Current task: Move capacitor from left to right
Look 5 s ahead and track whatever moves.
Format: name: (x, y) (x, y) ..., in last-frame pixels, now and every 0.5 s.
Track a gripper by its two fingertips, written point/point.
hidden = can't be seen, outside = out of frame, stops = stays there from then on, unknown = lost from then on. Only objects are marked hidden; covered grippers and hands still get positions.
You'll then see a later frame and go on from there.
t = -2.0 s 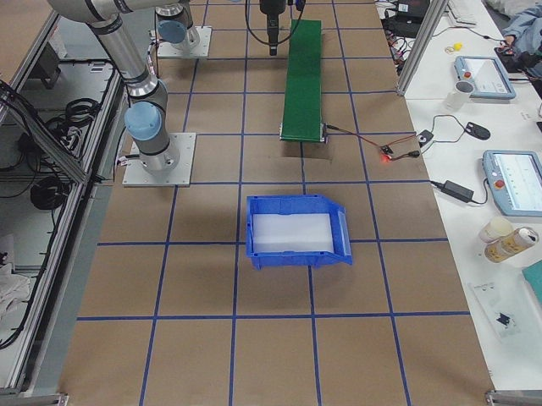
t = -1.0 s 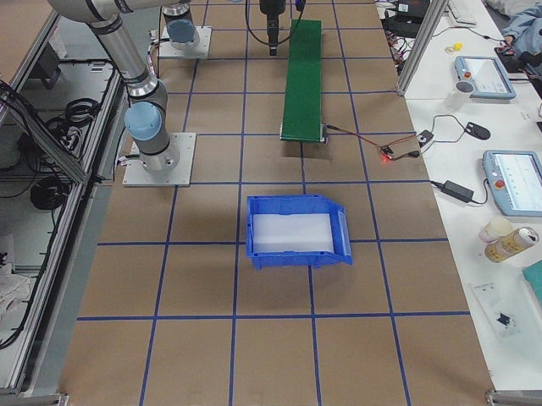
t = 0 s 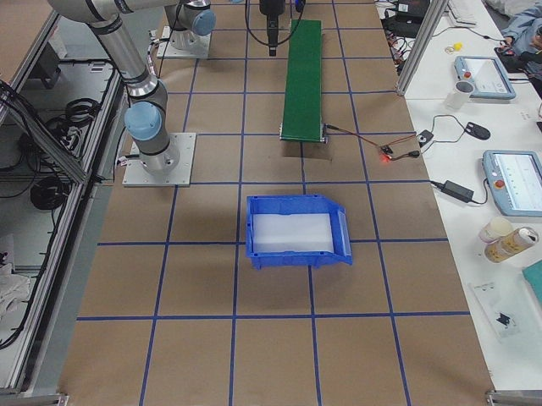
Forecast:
robot's left gripper: outside outside outside outside outside/(275, 0) outside outside outside (313, 4)/(313, 7) (310, 15)/(310, 19) (308, 21)/(308, 24)

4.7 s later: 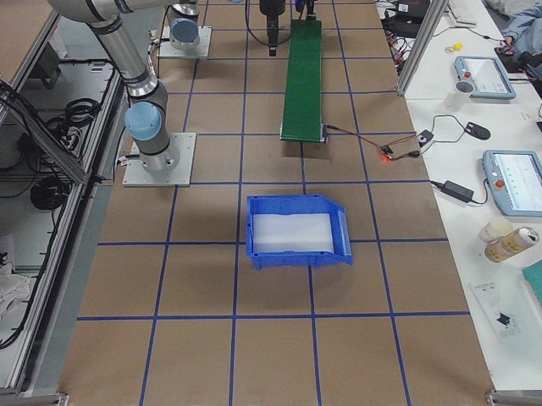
small dark cylindrical capacitor: (311, 18) (310, 22) (310, 27) (310, 32) (310, 37) (310, 42) (310, 47) (310, 50) hidden hidden hidden
robot's left gripper: (309, 18)/(309, 22) (308, 22)/(308, 26) (307, 4)/(309, 13) outside outside outside stops
robot's right gripper: (273, 41)/(273, 56) (273, 41)/(273, 56) (273, 41)/(273, 56) (273, 41)/(273, 56) (273, 41)/(273, 56) (273, 41)/(273, 56) (277, 42)/(277, 58) (288, 64)/(289, 79) (301, 84)/(302, 99) (305, 94)/(305, 112) (306, 97)/(308, 115)

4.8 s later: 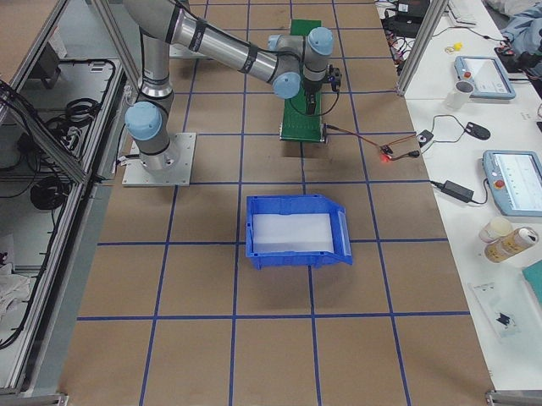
small dark cylindrical capacitor: hidden hidden hidden hidden (309, 95) (309, 100) (311, 106) (316, 115) (312, 158) (309, 200) (302, 230)
robot's right gripper: (307, 96)/(308, 115) (304, 97)/(307, 115) (303, 96)/(306, 114) (304, 93)/(305, 111) (304, 90)/(304, 108) (304, 94)/(305, 109) (302, 105)/(303, 111) (312, 110)/(313, 117) (313, 155)/(316, 163) (303, 211)/(307, 220) (297, 219)/(303, 231)

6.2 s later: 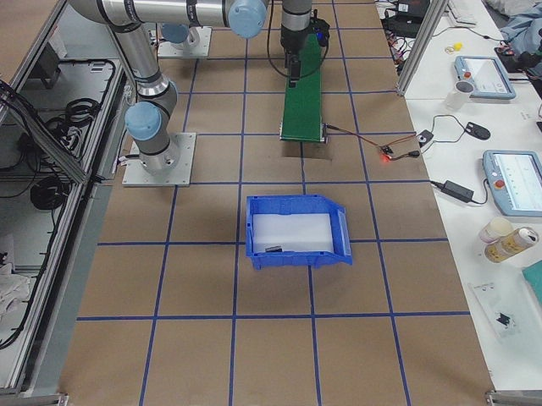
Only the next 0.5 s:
robot's right gripper: (288, 69)/(292, 87) (283, 46)/(284, 62)

